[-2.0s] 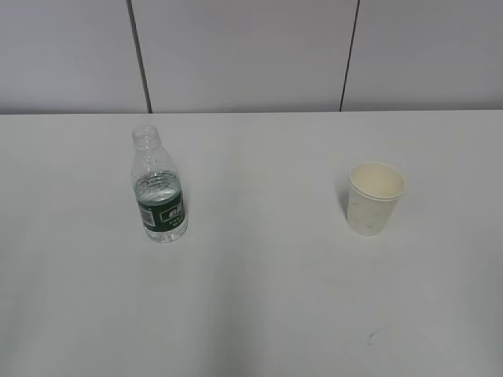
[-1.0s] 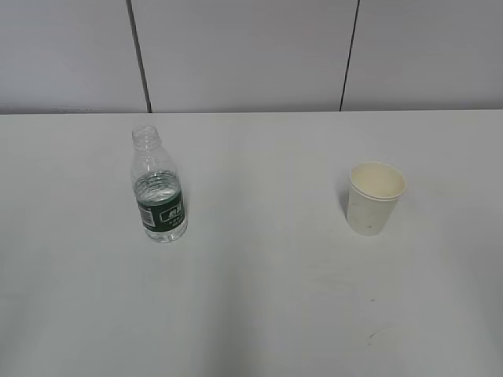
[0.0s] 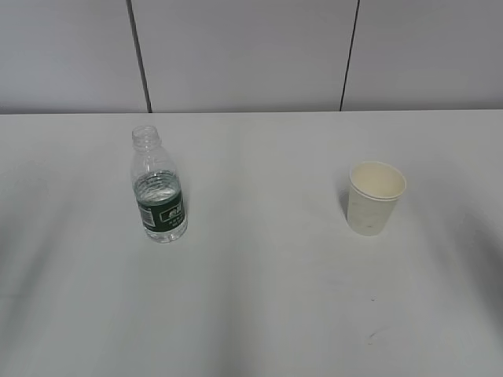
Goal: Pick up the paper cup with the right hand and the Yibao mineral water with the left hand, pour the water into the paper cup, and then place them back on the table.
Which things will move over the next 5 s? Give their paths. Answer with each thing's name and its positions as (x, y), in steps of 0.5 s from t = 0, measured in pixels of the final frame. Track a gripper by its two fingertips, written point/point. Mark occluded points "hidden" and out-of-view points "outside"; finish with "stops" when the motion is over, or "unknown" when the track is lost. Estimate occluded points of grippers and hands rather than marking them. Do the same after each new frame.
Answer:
robot's left gripper: outside outside (4, 148)/(44, 158) (54, 197)/(88, 208) (59, 200)/(93, 213) (59, 200)/(93, 213) (64, 215)/(97, 227) (67, 225)/(99, 237) stops
robot's right gripper: outside outside (460, 148)/outside (411, 172)/(451, 167) (400, 213)/(437, 210) (397, 220)/(434, 217) (373, 239)/(409, 234) (366, 216)/(401, 211) (359, 205)/(393, 200) (355, 205)/(388, 199) (354, 205)/(387, 199)

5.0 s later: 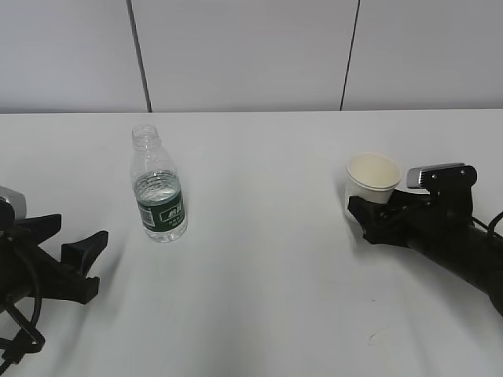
white paper cup: (371, 188) (361, 186) (356, 187) (355, 187) (354, 186) (352, 186) (345, 190) (339, 194) (338, 194) (338, 194) (331, 197)
robot's left gripper: (68, 226)/(99, 239) (73, 227)/(104, 241) (73, 227)/(104, 241) (73, 227)/(104, 241) (73, 227)/(104, 241) (76, 233)/(106, 247) (94, 214)/(124, 229) (114, 192)/(151, 211) (143, 189)/(176, 204) (156, 181)/(187, 193) (164, 183)/(184, 192)
robot's right gripper: (354, 204)/(387, 198) (350, 195)/(382, 188) (343, 199)/(373, 190) (340, 193)/(375, 183) (332, 195)/(364, 183) (334, 192)/(360, 183) (328, 197)/(351, 187) (322, 202)/(344, 190) stops

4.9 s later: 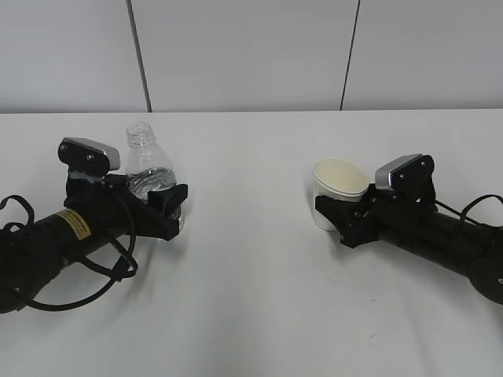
clear water bottle with green label: (155, 187) (161, 192) (163, 187) (154, 177) (148, 170) (143, 167) (135, 164) (130, 160) (128, 155) (124, 152) (124, 150)
white paper cup: (338, 194) (307, 205) (281, 213) (274, 222) (264, 230) (251, 229) (239, 220) (225, 213) (222, 215) stops
robot's left gripper: (163, 183)/(184, 192) (172, 187)/(191, 197) (175, 181)/(194, 194) (162, 181)/(180, 198) (154, 164)/(169, 186) (154, 157)/(167, 181) (143, 161)/(153, 186) (138, 151)/(146, 178) (138, 146)/(143, 173) (131, 143)/(134, 170) (133, 140)/(134, 168)
robot's right gripper: (322, 202)/(343, 190) (293, 214)/(311, 198) (267, 223)/(282, 205) (259, 235)/(271, 215) (258, 239)/(269, 220) (233, 237)/(244, 216) (229, 226)/(240, 206) (216, 226)/(226, 205) (213, 229)/(224, 208) stops

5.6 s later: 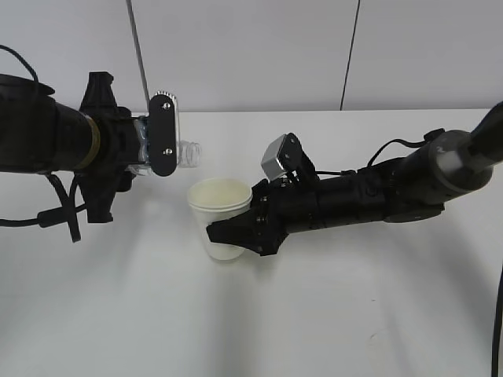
robot's left gripper: (132, 138)/(132, 166) (130, 135)/(129, 163) (130, 133)/(128, 161) (128, 130)/(125, 158) (128, 130)/(126, 157) stops

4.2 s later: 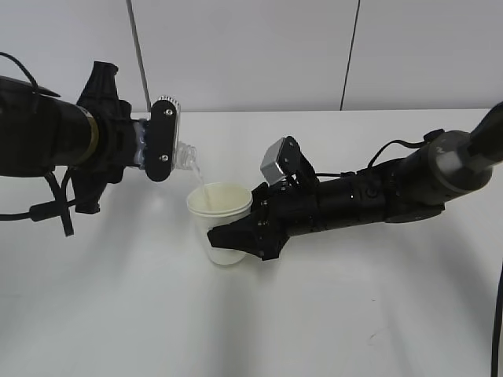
clear water bottle with green label: (120, 141) (122, 141) (123, 141) (123, 141) (124, 143) (126, 145) (127, 144) (127, 142) (129, 136) (121, 132) (117, 125)
white paper cup: (222, 222) (222, 223) (222, 223) (222, 223) (223, 224) (228, 218) (241, 202) (254, 186) (281, 170) (294, 164) (301, 154)
robot's left gripper: (128, 127)/(124, 153) (130, 126)/(126, 153) (130, 126)/(126, 153) (130, 126)/(126, 153) (130, 132)/(128, 160) (131, 135)/(139, 161) (132, 139)/(148, 160) (128, 139)/(148, 156) (129, 134)/(148, 147) (127, 133)/(145, 143) (125, 124)/(142, 131)
robot's right gripper: (214, 236)/(224, 215) (214, 237)/(224, 215) (214, 237)/(224, 215) (214, 237)/(224, 216) (214, 237)/(224, 216) (214, 233)/(224, 213) (215, 205)/(230, 190) (234, 191)/(251, 180) (267, 176)/(284, 169) (281, 170)/(298, 162) (285, 167)/(302, 156)

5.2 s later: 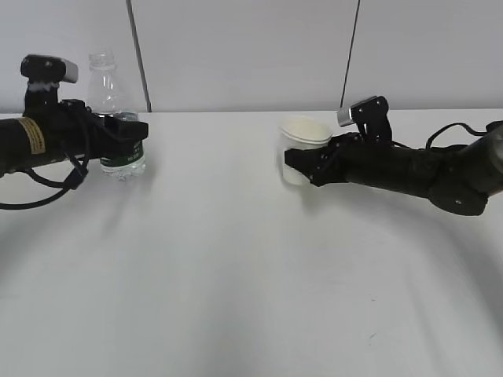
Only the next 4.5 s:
clear water bottle with green label: (116, 123) (111, 135) (116, 137) stops
white paper cup: (303, 150) (319, 133) (329, 130) (337, 140) (343, 142) stops
robot's left gripper: (128, 123)/(145, 128) (122, 134)/(139, 137) (126, 136)/(143, 140) stops
robot's right gripper: (290, 158)/(309, 148) (305, 139)/(326, 132) (315, 135)/(338, 130) (321, 148)/(344, 143) (330, 145)/(354, 140) (331, 147)/(355, 143) (330, 148)/(354, 144) (327, 149)/(357, 144) (328, 158)/(358, 153) (332, 165)/(361, 160)

